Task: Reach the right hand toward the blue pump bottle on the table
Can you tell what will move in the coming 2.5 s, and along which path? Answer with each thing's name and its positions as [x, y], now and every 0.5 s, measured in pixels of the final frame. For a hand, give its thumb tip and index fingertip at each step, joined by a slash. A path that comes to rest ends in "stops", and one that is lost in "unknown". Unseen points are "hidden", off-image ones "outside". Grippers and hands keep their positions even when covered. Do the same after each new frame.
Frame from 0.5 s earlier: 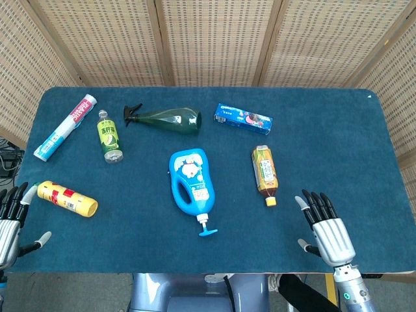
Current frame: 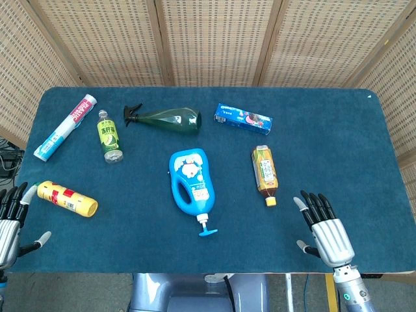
right robot hand: [298, 241]/[294, 198] [296, 241]/[292, 198] [278, 220]/[273, 176] [239, 209]/[226, 180] [211, 220]/[197, 198] [208, 222]/[195, 201]

